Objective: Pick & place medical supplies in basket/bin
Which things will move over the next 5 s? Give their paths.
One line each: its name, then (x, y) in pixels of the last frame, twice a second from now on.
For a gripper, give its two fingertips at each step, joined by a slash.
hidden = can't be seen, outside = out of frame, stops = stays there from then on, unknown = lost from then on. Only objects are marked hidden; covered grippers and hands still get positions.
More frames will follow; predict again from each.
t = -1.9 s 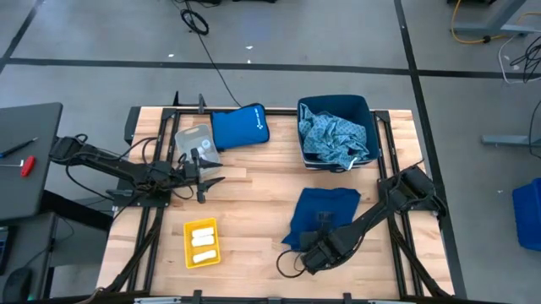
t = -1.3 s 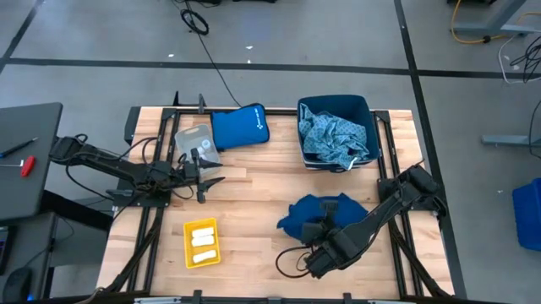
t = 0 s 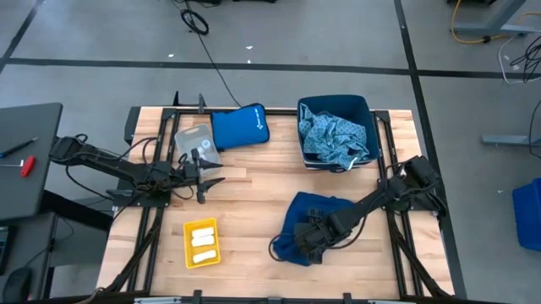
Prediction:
blue cloth: (314, 228) (311, 228) (312, 220) (310, 189) (313, 150) (319, 116) (331, 115) (336, 137) (336, 141) (334, 143) (328, 146)
dark teal basket: (337, 133) (337, 133) (337, 133) (337, 133) (337, 133) (337, 133) (337, 133) (338, 135) (336, 139) (335, 141) (328, 145)
robot's right gripper: (306, 244)/(306, 230) (304, 239)/(304, 238) (303, 220)/(303, 219) (306, 186)/(307, 185) (299, 142)/(300, 142) (315, 102)/(315, 101) (331, 104)/(331, 103) (333, 149)/(333, 149) (332, 155)/(333, 152) (334, 159)/(336, 149) (316, 157)/(319, 144)

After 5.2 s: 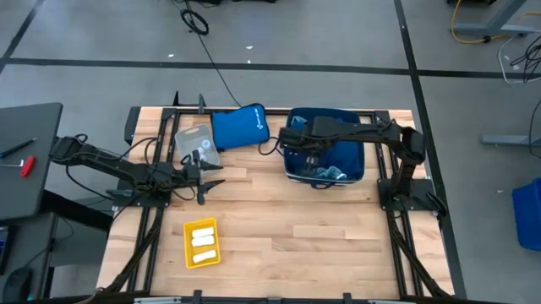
robot's right gripper: (310, 156)/(313, 143) (292, 159)/(294, 145) (253, 169)/(252, 153) (228, 173)/(226, 155) (235, 192)/(232, 172) (251, 214)/(251, 195) (257, 224)/(258, 205) (298, 219)/(299, 201) (334, 219)/(331, 202) (347, 223)/(344, 208) (350, 214)/(349, 204)

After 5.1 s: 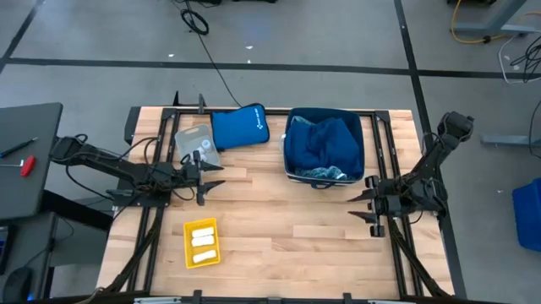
robot's left gripper: (224, 169)/(225, 180) (224, 168)/(225, 180) (224, 168)/(225, 180) (224, 168)/(225, 179) (224, 168)/(225, 179) (224, 168)/(225, 179) (224, 171)/(225, 183) (216, 172)/(217, 184) (208, 183)/(206, 194) (212, 173)/(211, 184) (212, 169)/(212, 179)
robot's right gripper: (349, 212)/(348, 202) (368, 229)/(364, 219) (396, 247)/(389, 238) (357, 218)/(353, 208) (343, 199)/(341, 189) (340, 199)/(338, 190) (339, 200)/(337, 191) (339, 200)/(337, 191) (339, 200)/(337, 192) (338, 198)/(337, 189) (338, 196)/(337, 187)

